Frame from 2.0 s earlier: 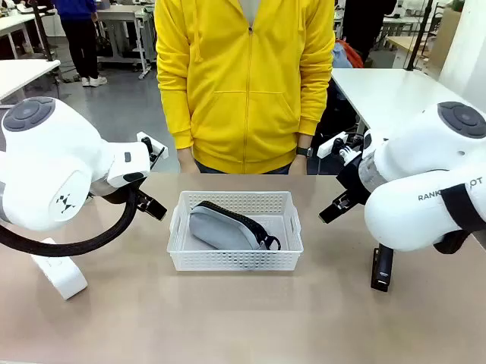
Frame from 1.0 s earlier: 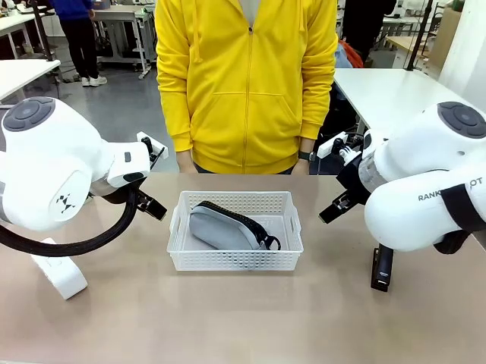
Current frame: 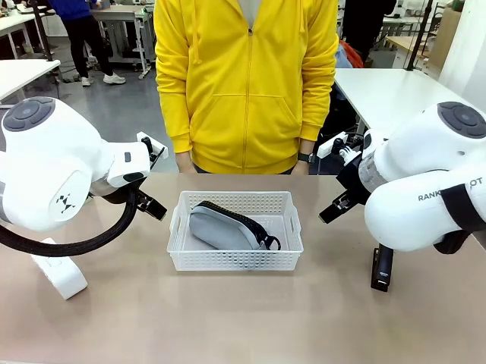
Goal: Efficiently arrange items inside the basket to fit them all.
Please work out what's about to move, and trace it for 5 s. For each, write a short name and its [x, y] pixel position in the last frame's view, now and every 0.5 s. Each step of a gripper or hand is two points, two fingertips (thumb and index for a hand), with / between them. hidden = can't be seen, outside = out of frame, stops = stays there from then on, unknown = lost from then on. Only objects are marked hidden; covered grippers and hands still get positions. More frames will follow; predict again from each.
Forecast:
gray zippered pencil case: [231, 227] [231, 227] [231, 227] [231, 227] [247, 211] [267, 222] [271, 226] stops
hand on the left: [197, 180]/[190, 193] [196, 180]/[190, 193] [198, 167]/[193, 175] [210, 192]/[201, 208] [234, 173]/[226, 189] [260, 184]/[254, 202] [223, 163]/[216, 171] [188, 176]/[183, 186] [177, 182]/[172, 193] [180, 182]/[175, 194] [190, 182]/[184, 193]
hand on the right: [291, 183]/[295, 195] [290, 183]/[294, 196] [283, 160]/[290, 170] [240, 202]/[256, 208] [241, 188]/[259, 193] [263, 210]/[278, 214] [260, 162]/[267, 170] [275, 174]/[279, 185] [276, 180]/[281, 191] [278, 180]/[283, 192] [283, 180]/[288, 192]
robot's left gripper: [161, 216]/[136, 200] [169, 215]/[143, 207] [86, 133]/[81, 156] outside outside outside outside [2, 178]/outside [49, 221]/[7, 212] [61, 250]/[22, 246] [62, 248]/[26, 240]
robot's right gripper: [345, 199]/[321, 218] [350, 208]/[323, 221] [393, 160]/[381, 136] outside outside stops

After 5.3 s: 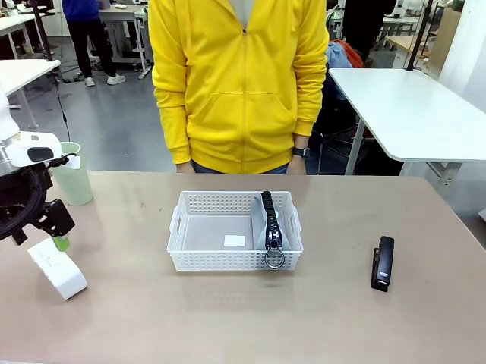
white digital clock: [58, 268] [58, 268] [58, 268] [58, 268] [58, 268] [58, 268] [58, 268] [59, 268] [60, 259] [44, 225] [36, 191]
hand on the right: [286, 180]/[291, 193] [297, 182]/[301, 194] [290, 183]/[294, 195] stops
robot's left gripper: [62, 248]/[25, 241] [75, 238]/[25, 253] [59, 233]/[5, 252] [62, 235]/[9, 254] [75, 242]/[29, 265] [82, 263]/[38, 286] [77, 269]/[42, 287] [72, 275]/[53, 284] [77, 266]/[53, 280] [70, 233]/[44, 246] [61, 193]/[37, 194]

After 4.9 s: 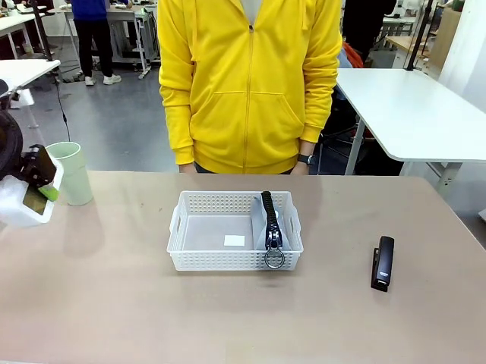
white digital clock: [27, 193] [69, 186] [110, 179] [152, 172] [186, 190] [220, 207] [221, 209] [222, 218] [222, 232] stops
robot's left gripper: [56, 196]/[29, 200] [91, 192]/[77, 183] [86, 187]/[71, 179] [166, 175]/[152, 163] [211, 188]/[203, 175] [227, 210]/[220, 198] [228, 212]/[221, 201] [231, 220]/[223, 209] [231, 241]/[223, 230] [232, 242]/[220, 224] [233, 237]/[219, 217]

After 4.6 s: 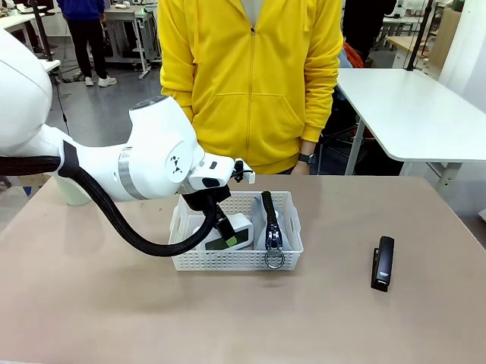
white digital clock: [223, 234] [223, 234] [223, 234] [223, 234] [226, 233] [233, 232] [240, 230] [247, 229] stops
hand on the left: outside outside outside [202, 163]/[196, 174] [212, 190]/[204, 214] [216, 214]/[205, 236] [200, 195]/[191, 211] [185, 177]/[177, 185] [171, 179]/[165, 188] [170, 185]/[165, 197] [171, 186]/[165, 197]
hand on the right: [290, 183]/[294, 195] [292, 182]/[295, 194] [284, 164]/[287, 175] [261, 157]/[262, 169] [228, 176]/[230, 194] [227, 191]/[233, 211] [243, 182]/[248, 197] [260, 173]/[264, 183] [266, 176]/[270, 187] [269, 180]/[274, 193] [272, 181]/[277, 193]
robot's left gripper: [232, 242]/[220, 225] [233, 235]/[218, 215] [211, 215]/[194, 199] [84, 196]/[78, 201] outside outside stops
robot's right gripper: outside outside outside outside outside outside outside outside outside [477, 185]/[450, 168] [424, 214]/[387, 221]

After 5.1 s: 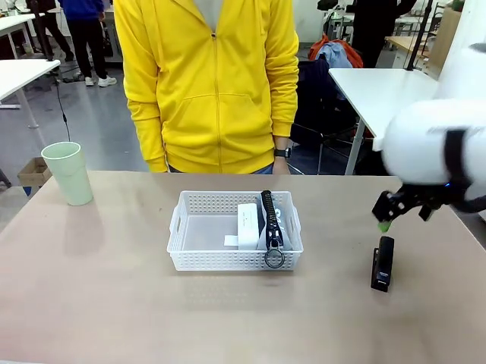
hand on the left: [170, 186]/[165, 197] [180, 186]/[175, 197] [195, 185]/[189, 196] stops
hand on the right: [273, 181]/[277, 193] [279, 183]/[284, 195] [292, 184]/[295, 196] stops
robot's right gripper: [422, 220]/[383, 230] [426, 239]/[384, 248] [420, 242]/[378, 252] [397, 273]/[356, 271] [399, 266]/[357, 262] [401, 275]/[360, 255] [401, 276]/[360, 256] [397, 277]/[356, 260] [398, 276]/[358, 261] [381, 272]/[372, 269] [388, 274]/[373, 268]

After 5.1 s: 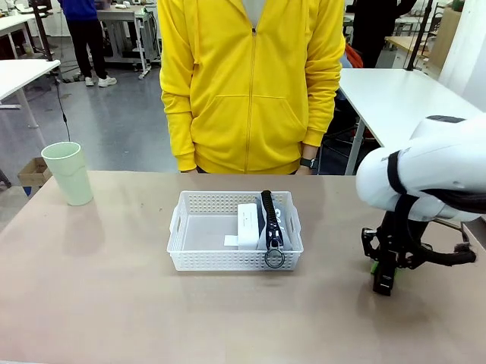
black stapler: [386, 267] [402, 242] [396, 223] [386, 219] [339, 183] [247, 169] [222, 182] [216, 201] [210, 220] [211, 229] [212, 238]
robot's right gripper: [391, 276]/[374, 271] [409, 246]/[392, 245] [399, 226]/[386, 227] [395, 225]/[382, 227] [350, 185]/[339, 191] [234, 165]/[225, 174] [204, 192]/[197, 202] [204, 195]/[197, 205] [209, 220]/[202, 229] [214, 237]/[206, 246] [218, 229]/[199, 251]

